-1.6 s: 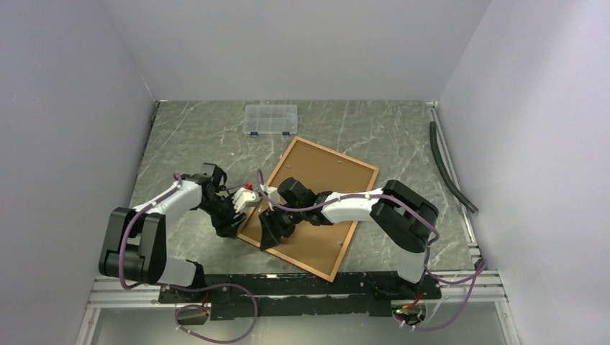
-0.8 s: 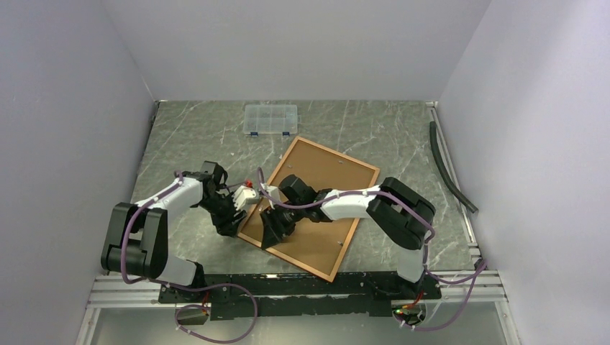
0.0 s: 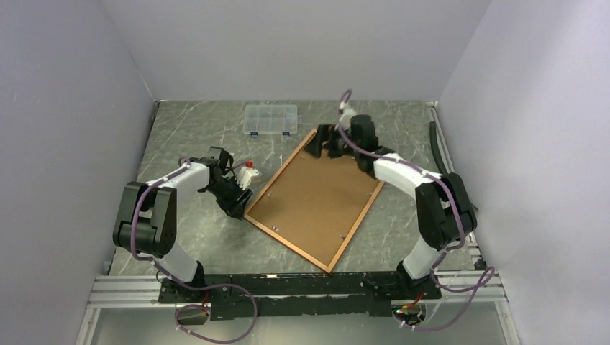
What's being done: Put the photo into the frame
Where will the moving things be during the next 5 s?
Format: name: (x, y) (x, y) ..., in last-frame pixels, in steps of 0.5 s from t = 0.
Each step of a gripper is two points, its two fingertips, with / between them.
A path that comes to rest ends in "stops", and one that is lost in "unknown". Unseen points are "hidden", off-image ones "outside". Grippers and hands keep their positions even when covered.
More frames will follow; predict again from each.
robot's left gripper: (236, 210)/(242, 218) (236, 210)/(242, 216) (235, 208)/(241, 213) (235, 203)/(241, 207) (233, 195)/(240, 201) (237, 195)/(243, 201) stops
robot's right gripper: (305, 148)/(323, 147) (354, 132)/(372, 142) (353, 151)/(370, 162) (347, 177)/(368, 188) (292, 170)/(310, 171) (271, 210)/(283, 206) (265, 224)/(274, 219) (261, 230)/(269, 224) (260, 226)/(268, 221) (260, 230)/(266, 224) (260, 232)/(265, 227)

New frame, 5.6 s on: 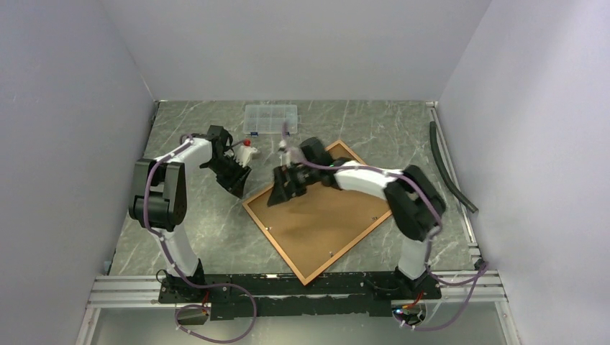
robot's left gripper: (237, 192)/(242, 197) (245, 177)/(250, 181) (248, 187)/(252, 192) (257, 212)/(259, 218) (257, 210)/(260, 214) (260, 212)/(263, 215) (259, 216)/(262, 219) (262, 217)/(264, 221) (257, 214)/(259, 217) (256, 200)/(258, 204) (269, 229)/(270, 233)
robot's right gripper: (268, 204)/(281, 199) (334, 218)/(358, 226) (341, 228)/(365, 239) (351, 189)/(373, 202) (312, 190)/(329, 200) (278, 200)/(290, 208) (269, 200)/(278, 206) (267, 199)/(275, 205) (274, 188)/(288, 197) (366, 156)/(384, 174) (328, 144)/(347, 156)

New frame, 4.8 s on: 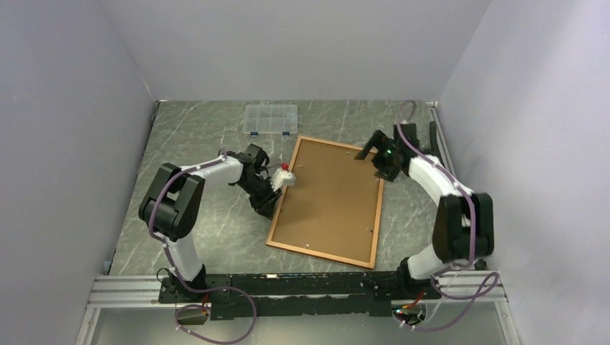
wooden picture frame with sunset photo: (331, 197) (334, 198) (334, 198) (334, 198) (334, 198) (334, 198) (334, 198) (334, 198) (334, 198) (334, 198) (314, 203)
robot's left gripper: (271, 214)/(273, 218) (266, 201)/(269, 206) (278, 186)/(281, 189) (280, 187)/(283, 190) (281, 187)/(284, 190) (281, 188)/(284, 191) (281, 188)/(284, 191) (281, 189)/(284, 191) (275, 189)/(278, 193) (272, 203)/(274, 207) (265, 218)/(266, 223)
robot's right gripper: (355, 158)/(374, 173) (298, 148)/(316, 155) (287, 153)/(303, 159) (286, 159)/(301, 165) (285, 164)/(300, 170) (283, 163)/(298, 170) (282, 160)/(296, 169) (280, 159)/(294, 168) (317, 135)/(335, 148) (374, 160)/(394, 176) (338, 158)/(359, 168)

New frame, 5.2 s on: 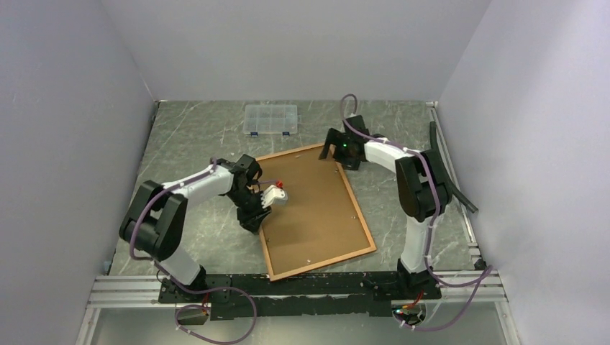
wooden picture frame with sunset photo: (305, 205) (291, 207) (284, 208) (284, 208) (301, 201) (314, 204) stops
robot's left gripper: (257, 228)/(258, 233) (261, 215)/(262, 220) (215, 151)/(220, 154) (224, 169)/(227, 171) (231, 189)/(232, 191) (245, 220)/(246, 223) (246, 199)/(249, 201) (248, 206)/(251, 208) stops
robot's right gripper: (319, 158)/(340, 167) (311, 151)/(334, 159) (331, 220)/(354, 231) (325, 231)/(347, 244) (349, 187)/(369, 204) (352, 159)/(371, 175) (281, 174)/(301, 183) (259, 180)/(275, 189) (249, 184)/(263, 192) stops

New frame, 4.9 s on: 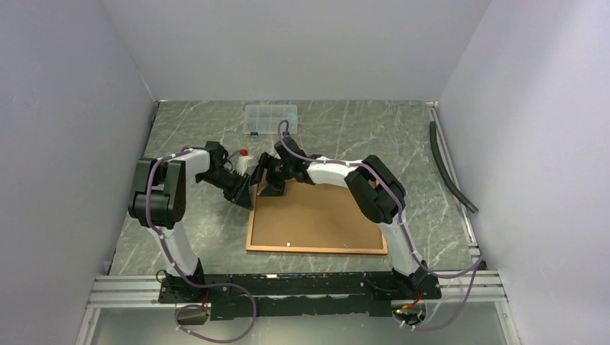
robot's left gripper: (251, 207)/(253, 208) (251, 207)/(253, 208) (251, 207)/(253, 208) (251, 207)/(253, 209) (251, 207)/(253, 209) (251, 207)/(253, 209) (251, 207)/(253, 209) (250, 208)/(252, 210) (238, 191)/(244, 197) (224, 173)/(237, 188) (213, 165)/(231, 180)
robot's right gripper: (246, 186)/(260, 195) (246, 185)/(259, 195) (246, 185)/(258, 194) (246, 184)/(257, 194) (248, 184)/(260, 195) (247, 185)/(260, 196) (246, 183)/(258, 193) (248, 182)/(260, 193) (282, 200)/(299, 196) (299, 252)/(310, 237) (298, 251)/(305, 237)

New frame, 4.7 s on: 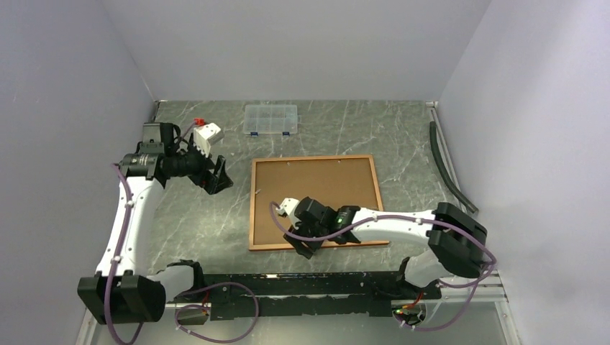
wooden picture frame with sunset photo: (316, 201) (316, 201) (310, 203) (304, 201) (304, 196) (306, 190) (303, 188) (296, 192) (311, 181) (327, 184) (322, 188)
robot's left gripper: (215, 167)/(233, 182) (217, 175)/(233, 194) (223, 197)/(227, 228) (227, 180)/(226, 206) (230, 189)/(229, 194) (230, 185)/(229, 191) (231, 177)/(231, 184) (226, 146)/(233, 179) (212, 138)/(230, 160) (204, 137)/(225, 157) (192, 144)/(216, 156)
robot's right gripper: (298, 252)/(308, 236) (298, 246)/(300, 242) (279, 228)/(280, 225) (264, 215)/(265, 212) (260, 211)/(265, 201) (283, 207)/(290, 184) (292, 192)/(295, 183) (278, 176)/(281, 170) (316, 140)/(320, 140) (354, 158)/(358, 160) (356, 169)/(359, 172)

